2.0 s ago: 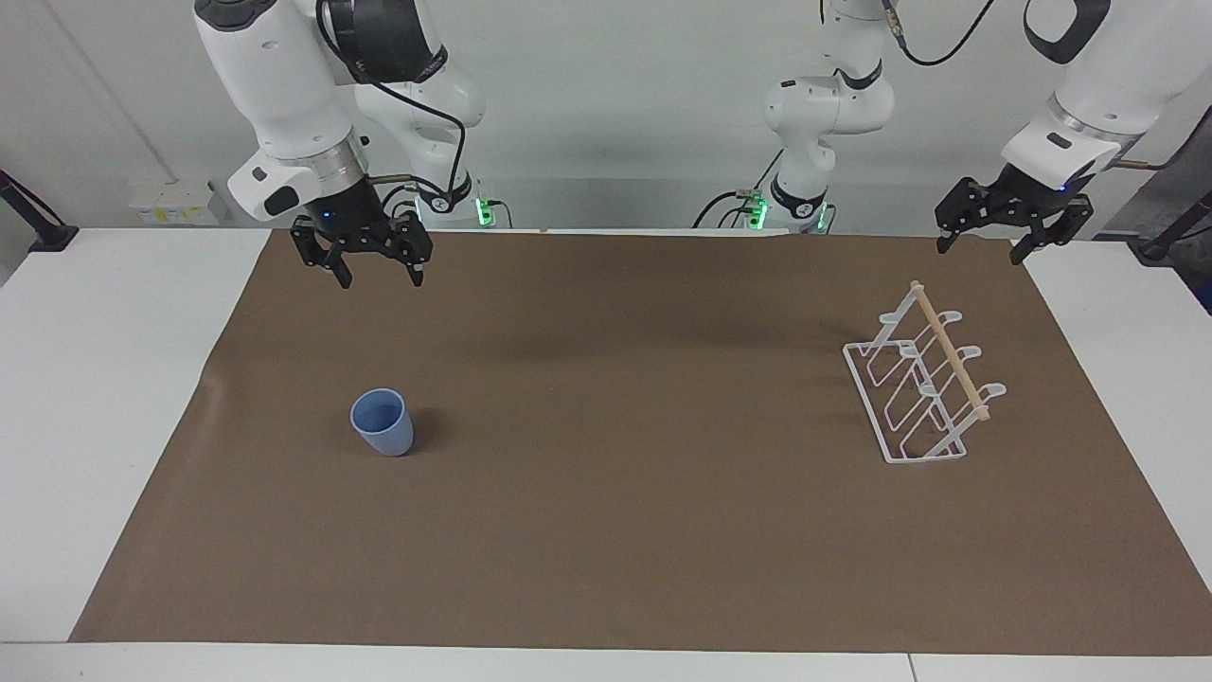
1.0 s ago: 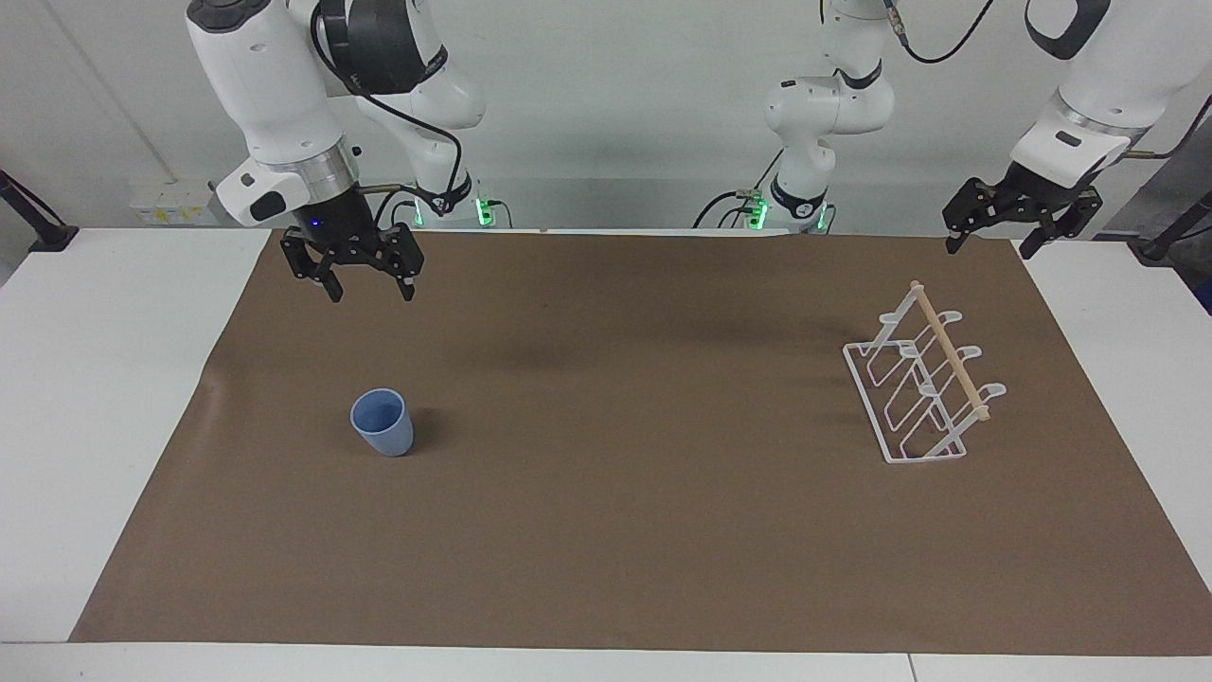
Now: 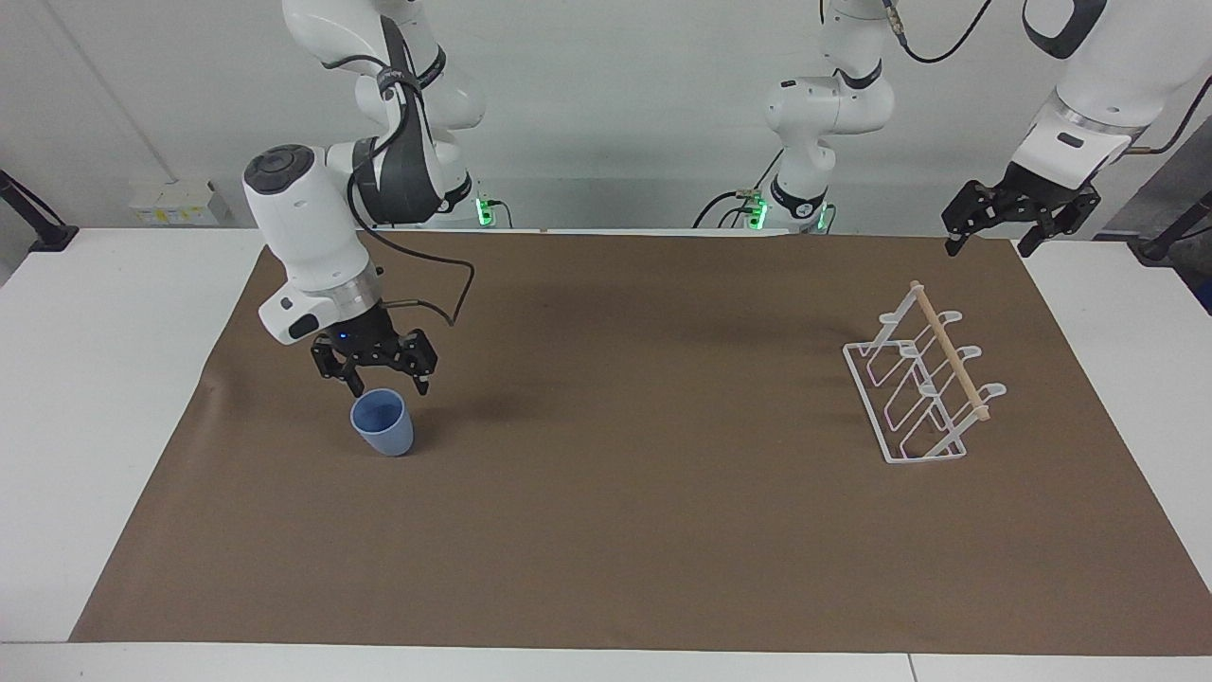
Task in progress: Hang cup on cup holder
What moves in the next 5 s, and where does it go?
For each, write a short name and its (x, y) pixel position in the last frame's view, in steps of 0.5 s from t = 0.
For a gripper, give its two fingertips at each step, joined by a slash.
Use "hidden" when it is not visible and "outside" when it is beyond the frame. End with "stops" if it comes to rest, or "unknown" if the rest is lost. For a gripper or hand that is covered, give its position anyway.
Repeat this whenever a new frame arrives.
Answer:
blue plastic cup: (383, 422) (383, 422) (383, 423) (384, 427) (383, 436) (384, 439) (369, 415) (344, 340) (368, 296) (432, 285) (573, 240)
robot's left gripper: (954, 249)/(1022, 250) (953, 248)/(1022, 249) (953, 247)/(1022, 248) (955, 248)/(1024, 249) (959, 250)/(1028, 251) (958, 250)/(1026, 251) (956, 250)/(1024, 251) (949, 250)/(1017, 252) (946, 249)/(1014, 254) (937, 248)/(1005, 255) (931, 246)/(999, 259)
robot's right gripper: (383, 410)/(439, 408) (398, 420)/(453, 416) (390, 428)/(440, 421) (409, 430)/(425, 428) (413, 429)/(418, 429) (411, 427)/(415, 426) (389, 385)/(394, 385) (376, 310)/(381, 309) (404, 279)/(409, 278) (507, 251)/(511, 249) (633, 206)/(637, 204)

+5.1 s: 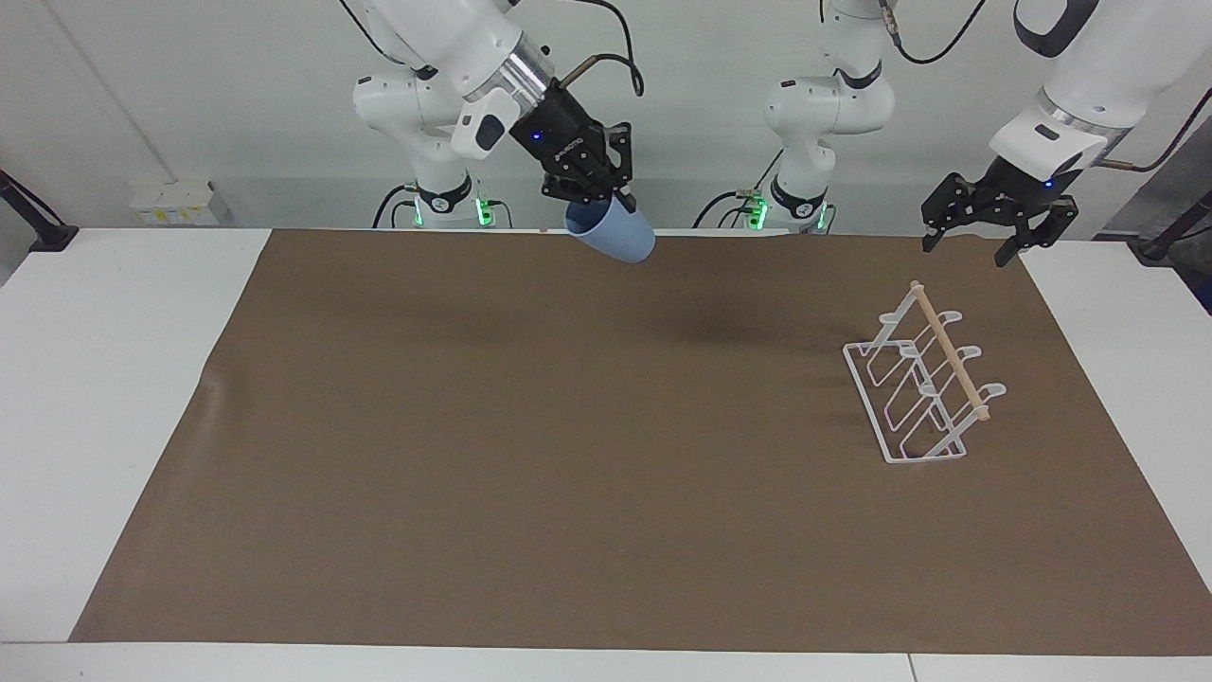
blue plastic cup: (612, 227) (695, 187) (719, 177) (735, 175) (733, 203) (725, 212) (725, 212) (725, 212) (726, 212) (738, 218) (812, 239)
robot's left gripper: (930, 245)/(998, 260) (926, 238)/(993, 266) (891, 228)/(947, 270) (862, 208)/(895, 261) (815, 186)/(835, 241) (764, 193)/(780, 243) (721, 192)/(734, 240) (719, 198)/(729, 238) (721, 199)/(731, 240) (736, 208)/(748, 248) (810, 230)/(825, 268)
robot's right gripper: (657, 193)/(661, 191) (712, 165)/(715, 163) (743, 151)/(746, 150) (748, 173)/(751, 173) (735, 197)/(738, 197) (731, 204)/(733, 204) (732, 203)/(734, 203) (731, 204)/(734, 203) (725, 205)/(736, 204) (712, 205)/(734, 205) (662, 231)/(694, 221)

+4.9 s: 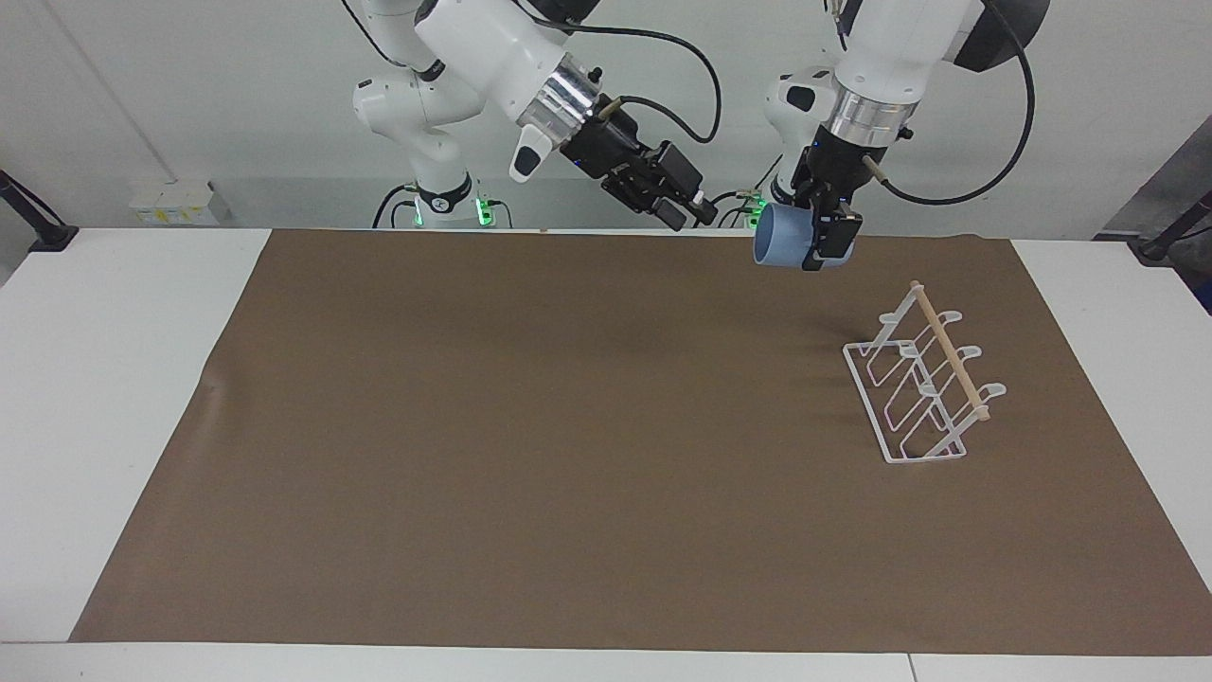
blue plastic cup: (803, 237) (853, 249) (930, 264) (942, 299) (955, 356) (964, 368) (975, 375) (978, 373) (980, 373) (982, 377) (933, 404)
robot's left gripper: (793, 227)/(807, 265) (881, 243)/(899, 278) (944, 269)/(958, 305) (936, 314)/(948, 352) (961, 348)/(971, 385) (975, 359)/(986, 395) (976, 359)/(986, 394) (981, 357)/(991, 392) stops
robot's right gripper: (682, 223)/(710, 216) (572, 251)/(615, 236) (473, 251)/(522, 241) (362, 269)/(412, 263) (343, 276)/(396, 271) (314, 283)/(368, 280) (309, 282)/(371, 278) (298, 283)/(366, 278) stops

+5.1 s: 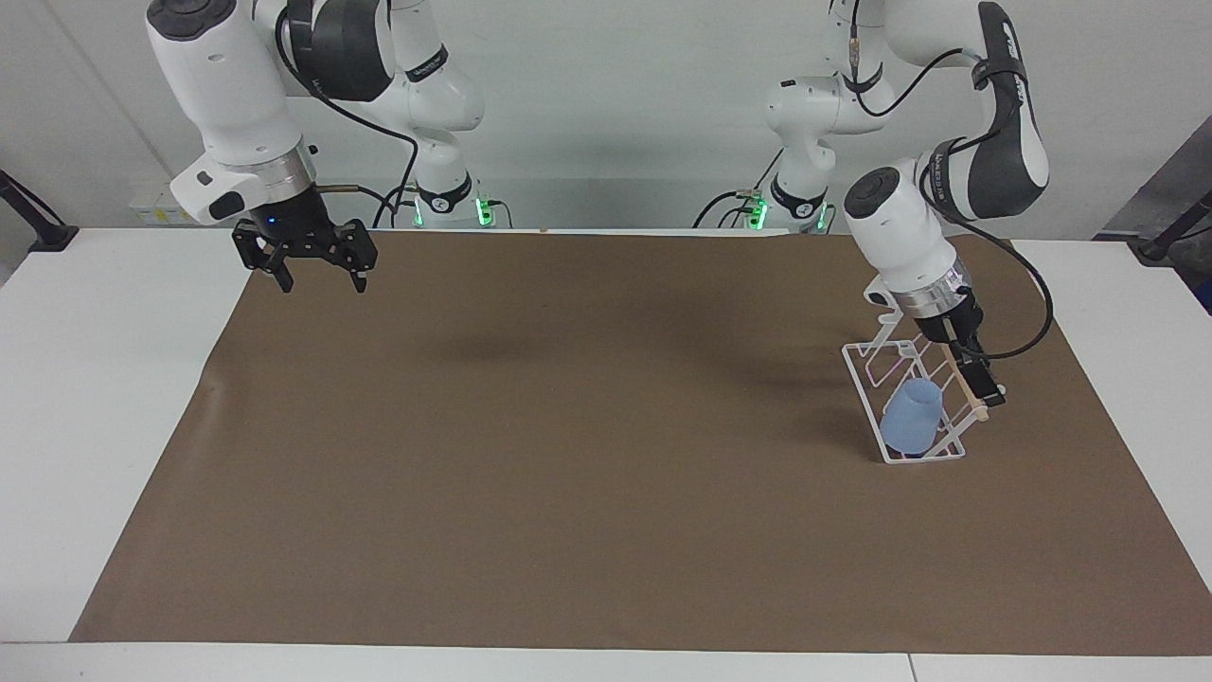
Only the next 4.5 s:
robot's left gripper: (984, 357)/(998, 399) (987, 345)/(1009, 386) (962, 301)/(1011, 338) (939, 258)/(1009, 284) (933, 241)/(1004, 259) (942, 231)/(1015, 245) (946, 229)/(1020, 242) stops

